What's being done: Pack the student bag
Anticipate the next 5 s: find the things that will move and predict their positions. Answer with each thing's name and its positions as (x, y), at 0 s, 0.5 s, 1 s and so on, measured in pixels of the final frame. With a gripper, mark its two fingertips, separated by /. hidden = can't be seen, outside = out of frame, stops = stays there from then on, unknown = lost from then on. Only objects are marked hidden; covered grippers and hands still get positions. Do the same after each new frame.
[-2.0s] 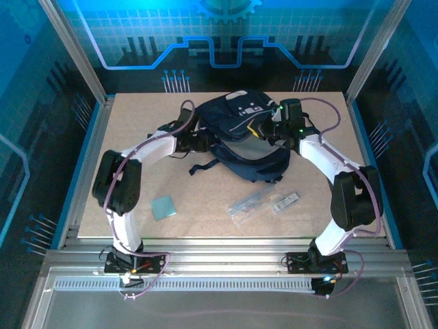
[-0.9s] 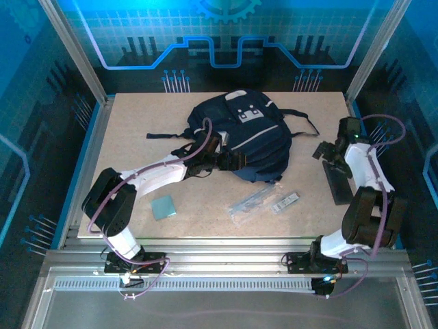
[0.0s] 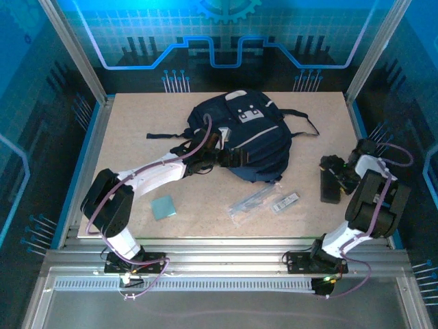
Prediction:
navy blue backpack: (241, 135) (241, 135) (241, 135) (240, 133) (237, 131) (231, 132) (227, 133) (224, 131) stops
black rectangular case: (331, 180) (323, 178) (317, 171) (314, 160) (309, 157) (291, 149) (257, 137) (239, 130) hidden hidden hidden
robot's left gripper: (224, 156)/(245, 157) (223, 156)/(243, 157) (234, 142)/(254, 149) (242, 137)/(258, 152) (251, 146)/(252, 146) (234, 117)/(235, 117) (236, 119)/(237, 119) (230, 106)/(230, 106) (229, 106)/(229, 106) (230, 115)/(231, 115) (228, 116)/(229, 115)
robot's right gripper: (323, 169)/(339, 186) (308, 171)/(329, 183) (312, 168)/(326, 175) (306, 157)/(319, 165) (305, 155)/(318, 163) (286, 147)/(298, 155) (247, 129)/(256, 138) (221, 117)/(230, 130) (227, 119)/(234, 127) (262, 139)/(281, 149) (260, 193)/(281, 205)

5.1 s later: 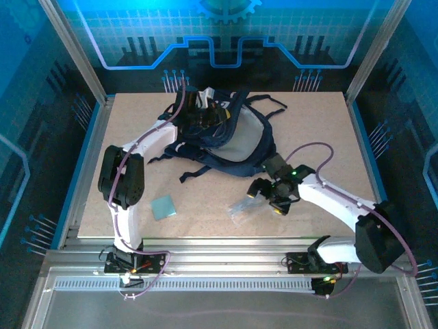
clear plastic stationery pouch: (255, 204) (255, 204) (255, 204) (256, 204) (256, 203) (255, 200) (253, 197) (253, 198) (253, 198) (250, 200) (252, 185)
robot's right gripper: (253, 196)/(274, 208) (237, 187)/(256, 203) (245, 192)/(264, 209) (245, 197)/(263, 212) (251, 199)/(262, 207) (257, 189)/(267, 195) (255, 182)/(273, 187) (267, 171)/(283, 172) (265, 177)/(284, 178) (267, 180)/(270, 180) (266, 170)/(266, 170)

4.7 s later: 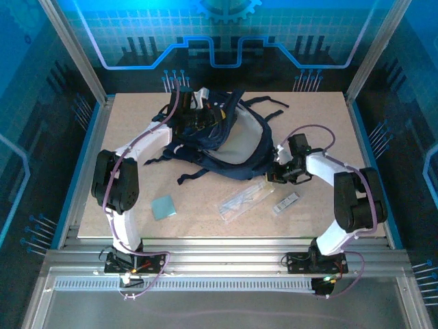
navy blue backpack: (220, 134) (220, 134) (220, 135) (219, 135) (218, 138) (220, 139) (224, 137) (227, 136) (231, 135) stops
clear plastic stationery pouch: (247, 201) (255, 174) (249, 157) (240, 142) (232, 142) (228, 140) (233, 138) hidden hidden hidden hidden
robot's left gripper: (223, 116)/(223, 116) (223, 116)/(223, 116) (223, 116)/(223, 116) (221, 114)/(222, 114) (220, 114)/(220, 114) (229, 117)/(229, 116) (237, 114)/(238, 114) (248, 115)/(248, 115) (248, 115)/(248, 114) (246, 113)/(246, 113) (245, 109)/(245, 109)
robot's right gripper: (267, 179)/(267, 179) (268, 157)/(268, 157) (267, 105)/(267, 105) (251, 110)/(251, 111) (253, 132)/(253, 132) (235, 120)/(235, 120) (249, 114)/(262, 121) (263, 126)/(273, 130) (249, 142)/(261, 150) (246, 132)/(246, 133) (233, 124)/(233, 124)

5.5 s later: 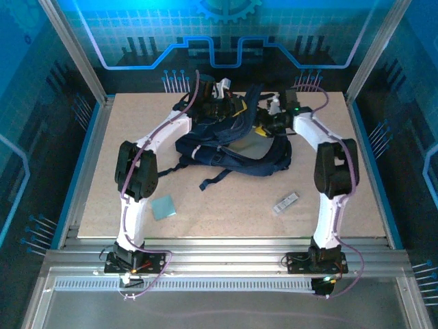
robot's left gripper: (245, 107)/(245, 107) (238, 111)/(250, 102) (202, 136)/(215, 125) (204, 152)/(214, 139) (211, 138)/(212, 137) (215, 139)/(215, 138) (215, 139)/(216, 138) (216, 135)/(216, 134) (216, 132)/(216, 131) stops
robot's right gripper: (247, 124)/(255, 130) (267, 139)/(279, 144) (235, 161)/(248, 163) (238, 157)/(251, 160) (235, 159)/(247, 162) (221, 154)/(231, 155) (223, 150)/(234, 151) (229, 141)/(235, 142) (235, 139)/(235, 139) (236, 139)/(236, 139) (254, 126)/(254, 126)

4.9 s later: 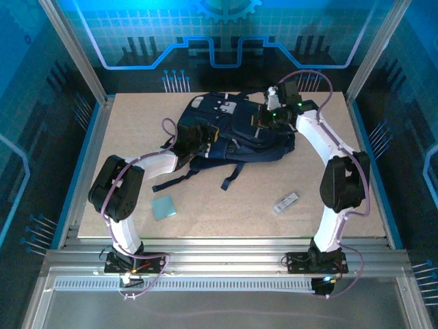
robot's left gripper: (217, 131)/(217, 131) (217, 133)/(217, 132) (217, 135)/(217, 134) (216, 134)/(216, 133) (214, 133)/(214, 132) (211, 133)/(211, 132) (211, 134)/(211, 133) (210, 133)/(210, 132) (213, 117)/(218, 104) (196, 136)/(205, 118) (206, 154)/(209, 142)
robot's right gripper: (252, 124)/(252, 124) (237, 144)/(244, 144) (235, 152)/(245, 152) (231, 152)/(240, 152) (223, 149)/(230, 150) (227, 147)/(228, 147) (239, 150)/(240, 150) (273, 148)/(273, 148) (250, 154)/(250, 154) (216, 145)/(216, 145) (214, 144)/(214, 144)

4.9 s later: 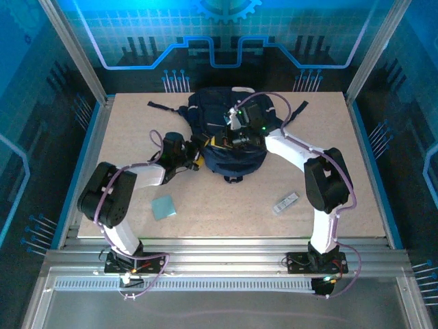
navy blue backpack: (232, 129) (235, 127) (233, 127) (226, 126) (214, 128) stops
robot's left gripper: (203, 157)/(208, 141) (211, 144)/(211, 144) (207, 144)/(207, 144) (193, 137)/(196, 130) (172, 137)/(181, 118) (194, 161)/(198, 145) (198, 151)/(198, 150) (198, 152)/(198, 152) (201, 154)/(201, 153) (193, 158)/(205, 142) (176, 152)/(189, 137)
robot's right gripper: (213, 143)/(213, 143) (225, 150)/(226, 150) (261, 154)/(261, 154) (254, 148)/(255, 148) (208, 142)/(209, 142) (202, 146)/(202, 146) (221, 157)/(221, 157) (249, 144)/(250, 143) (255, 135)/(258, 133) (241, 137)/(258, 135) (222, 139)/(237, 139)

